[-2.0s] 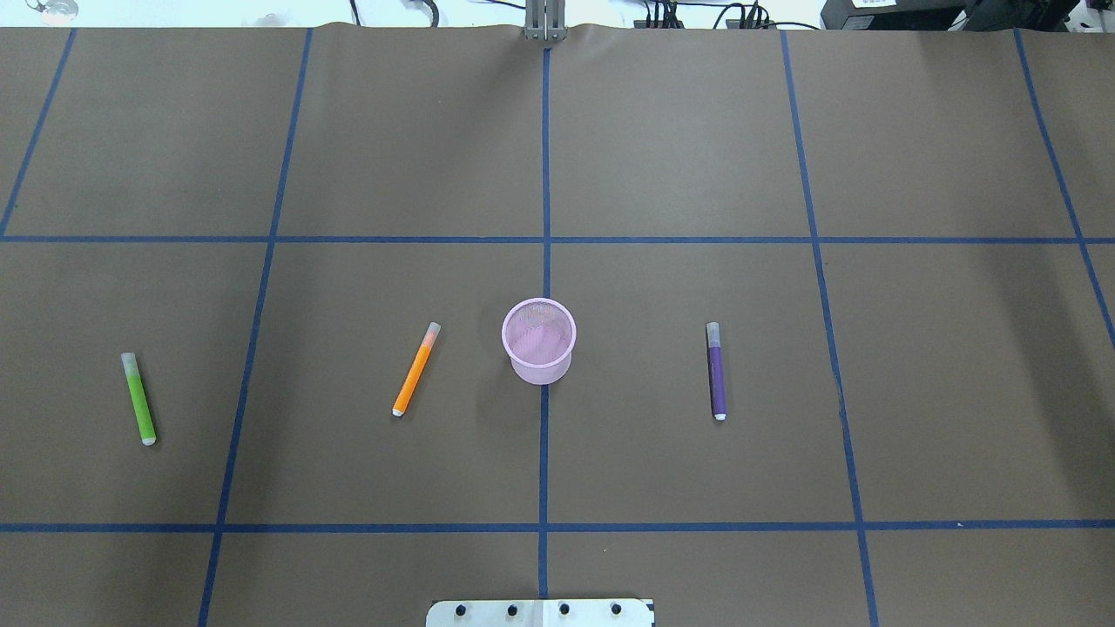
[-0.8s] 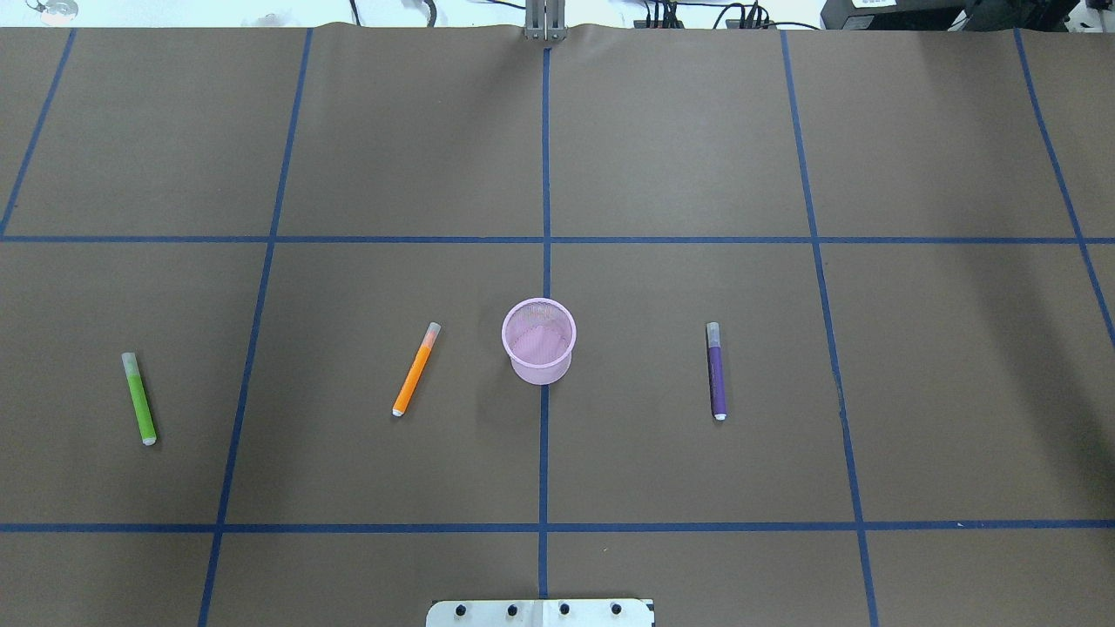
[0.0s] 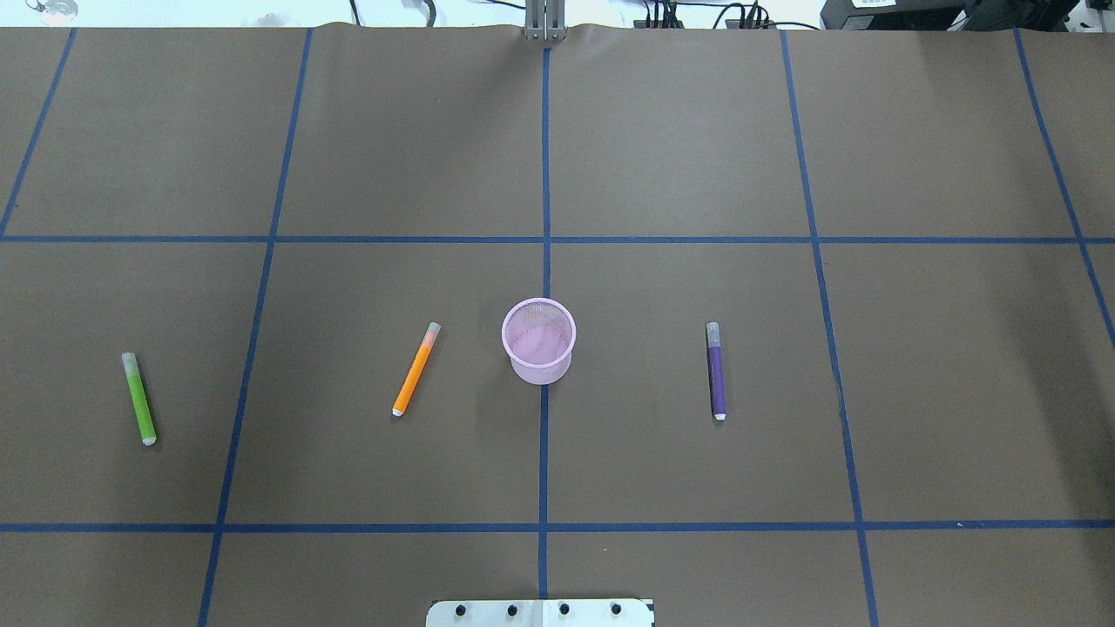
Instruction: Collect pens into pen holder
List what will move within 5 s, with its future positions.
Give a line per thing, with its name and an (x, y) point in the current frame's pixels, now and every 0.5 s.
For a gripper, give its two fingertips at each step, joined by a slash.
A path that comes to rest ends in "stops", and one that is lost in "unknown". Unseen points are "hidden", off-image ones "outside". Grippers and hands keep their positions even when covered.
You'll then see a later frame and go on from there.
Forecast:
yellow pen: hidden hidden hidden hidden hidden hidden hidden hidden (1028, 240) (903, 186) (711, 194)
robot's right gripper: outside outside outside outside outside outside outside outside (1056, 251)/(1064, 247) (904, 187)/(910, 180) (702, 177)/(709, 169)

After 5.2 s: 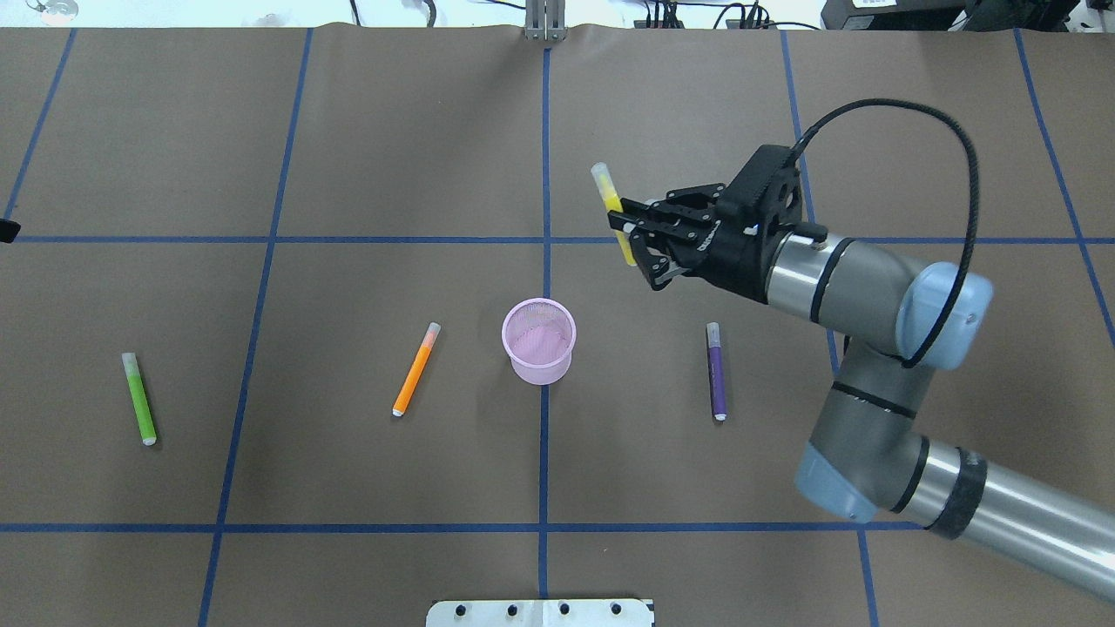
yellow pen: (615, 214) (532, 250) (525, 283) (529, 317) (531, 340) stops
robot's left gripper: outside/(12, 232) outside/(22, 238) outside/(22, 238) outside/(22, 238) outside/(28, 239) (24, 267)/(88, 265) (65, 332)/(134, 322) (92, 368)/(156, 356) (109, 380)/(151, 372) (119, 383)/(145, 378) (121, 385)/(144, 380)
robot's right gripper: (613, 213)/(621, 204) (519, 251)/(528, 242) (494, 287)/(510, 272) (474, 316)/(530, 269) (507, 253)/(571, 226) (650, 176)/(717, 168) (834, 130)/(904, 122) (907, 142)/(977, 131) stops

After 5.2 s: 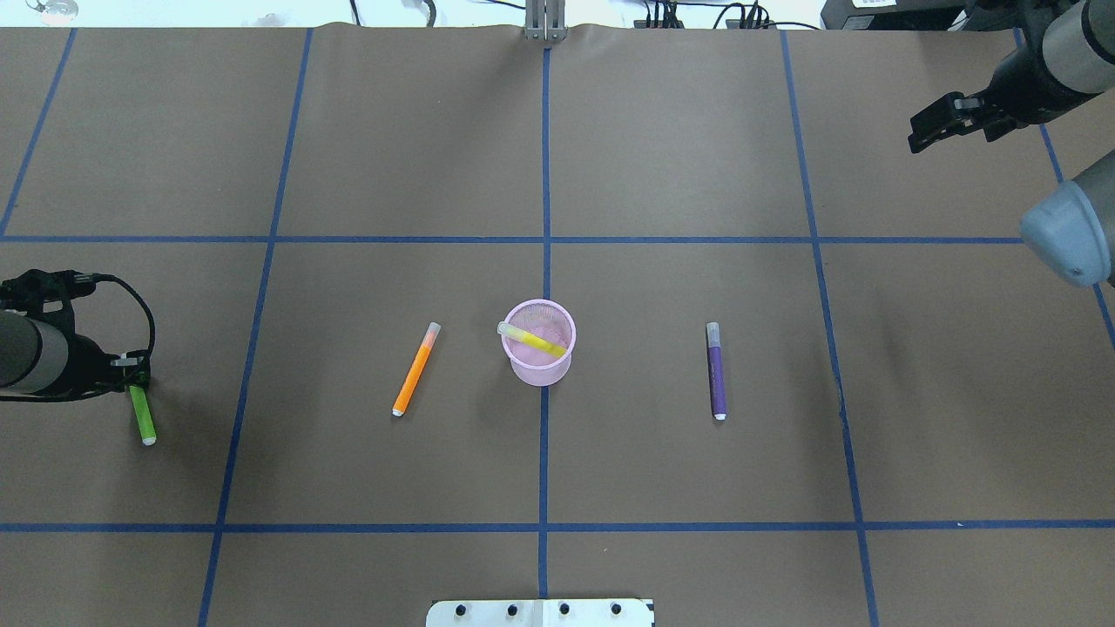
green pen: (138, 399) (135, 400) (191, 351) (256, 293) (342, 246) (481, 260) (527, 264) (536, 284) (552, 318) (558, 334) (555, 332)
robot's left gripper: (122, 386)/(145, 381) (125, 389)/(146, 385) (136, 385)/(149, 382) (200, 310)/(212, 311) (350, 228)/(362, 232) (486, 240)/(498, 245) (527, 245)/(538, 251) (537, 269)/(547, 275) (546, 281)/(558, 289) (531, 270)/(578, 300) (507, 249)/(563, 284)
robot's right gripper: (915, 146)/(986, 134) (917, 147)/(988, 136) (917, 148)/(988, 137) (916, 146)/(987, 134) (910, 140)/(981, 128) (910, 138)/(980, 126) (910, 138)/(982, 126) (912, 140)/(983, 128) (913, 140)/(984, 129) (909, 137)/(980, 125) (894, 123)/(966, 112)

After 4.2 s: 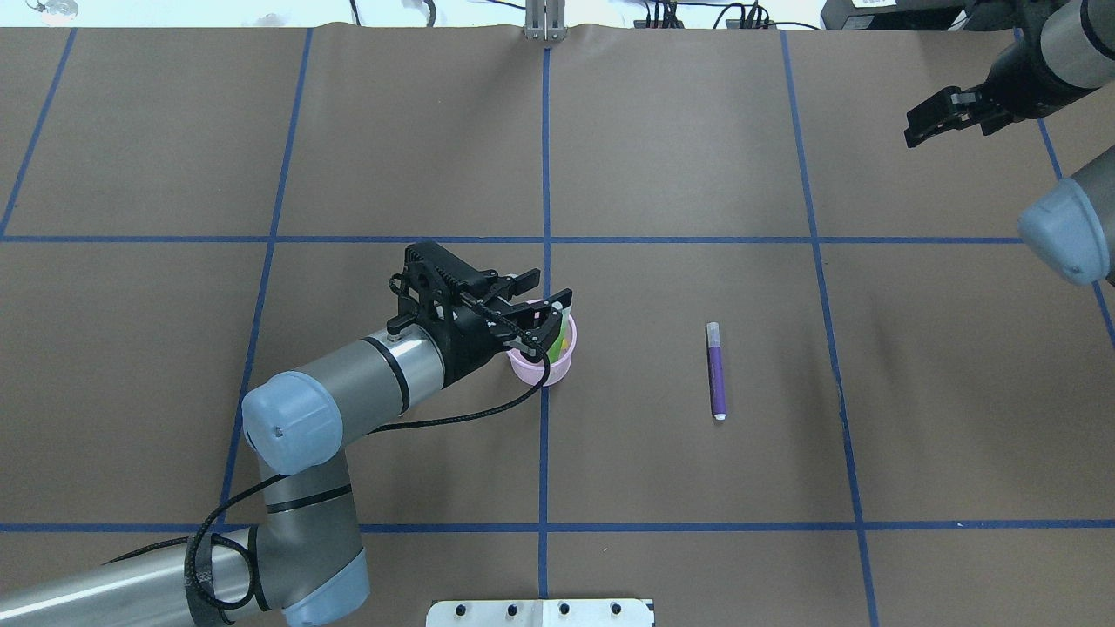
robot's left gripper: (542, 276)/(569, 293) (522, 262)/(579, 298) (484, 243)/(538, 276) (406, 254)/(458, 281) (372, 286)/(428, 302) (391, 329)/(450, 346) (410, 359)/(451, 373) (419, 364)/(440, 371) stops
robot's right gripper: (911, 140)/(982, 128) (903, 130)/(975, 119) (877, 125)/(948, 113) (866, 138)/(936, 127) (867, 141)/(937, 129) stops

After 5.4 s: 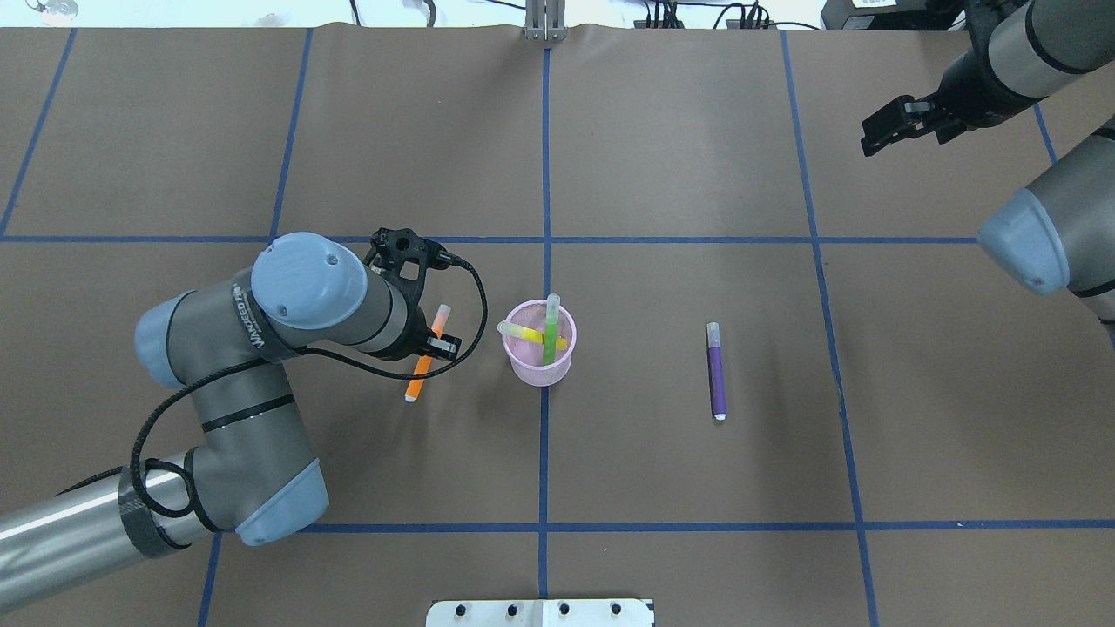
orange pen: (427, 354) (468, 284) (519, 260) (549, 272) (551, 279) (558, 328) (551, 348) stops
robot's left gripper: (426, 345)/(437, 349) (462, 274)/(474, 278) (528, 259)/(540, 264) (551, 267)/(563, 274) (550, 269)/(561, 278) (549, 268)/(564, 280) (529, 255)/(584, 294) (498, 258)/(558, 294) (398, 257)/(461, 284) (354, 254)/(422, 275) (349, 243)/(419, 262)
robot's right gripper: (868, 149)/(937, 137) (867, 148)/(937, 137) (867, 148)/(937, 136) (867, 148)/(937, 137) (868, 148)/(937, 137) (868, 148)/(937, 137) (868, 148)/(937, 137) (849, 154)/(918, 145) (778, 196)/(848, 191) (711, 266)/(780, 265) (702, 307)/(768, 307)

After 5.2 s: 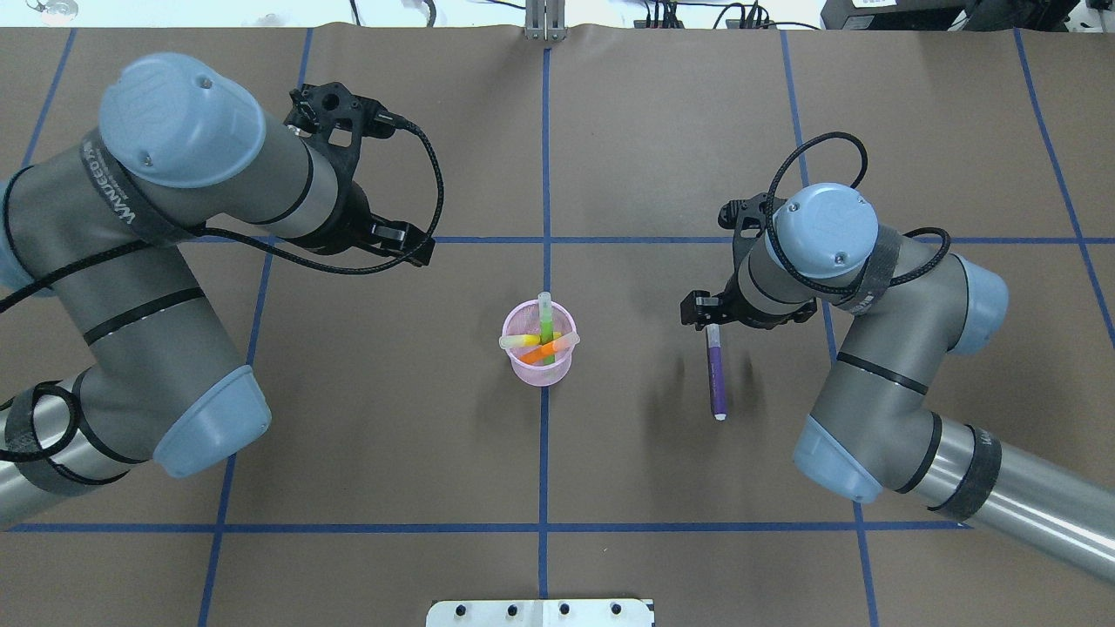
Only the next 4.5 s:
purple pen: (716, 371) (716, 371) (716, 371) (716, 371) (716, 371) (716, 371) (715, 371) (705, 342) (667, 286) (613, 248)
robot's left gripper: (348, 238)/(419, 257) (349, 235)/(420, 255) (351, 236)/(422, 257) (354, 238)/(425, 259) (353, 239)/(424, 260) (354, 239)/(425, 260) (354, 239)/(425, 261) (354, 242)/(425, 264) (353, 246)/(422, 269) (289, 239)/(347, 281)
robot's right gripper: (700, 325)/(765, 324) (695, 351)/(747, 349) (704, 359)/(740, 358) (707, 361)/(733, 361) (703, 370)/(729, 369) (706, 376)/(729, 375) (711, 376)/(723, 375) (705, 356)/(717, 356) (668, 286)/(681, 285) (607, 246)/(620, 244)

